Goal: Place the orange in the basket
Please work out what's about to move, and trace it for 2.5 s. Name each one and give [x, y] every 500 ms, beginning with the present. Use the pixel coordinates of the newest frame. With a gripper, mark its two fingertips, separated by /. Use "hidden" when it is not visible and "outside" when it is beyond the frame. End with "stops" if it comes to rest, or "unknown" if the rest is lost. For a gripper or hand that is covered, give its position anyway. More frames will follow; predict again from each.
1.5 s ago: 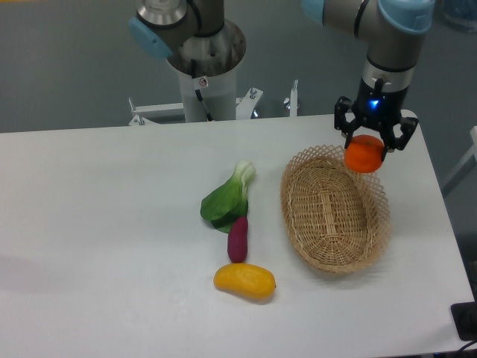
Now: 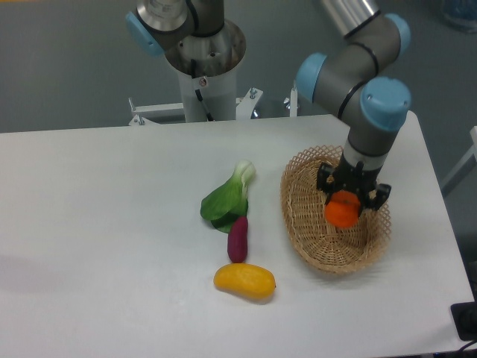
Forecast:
orange: [343, 210] [332, 224] stops
black robot gripper: [326, 205]/[360, 213] [316, 217]/[351, 226] [314, 215]/[353, 227] [313, 213]/[356, 228] [316, 211]/[359, 226] [317, 210]/[360, 225]

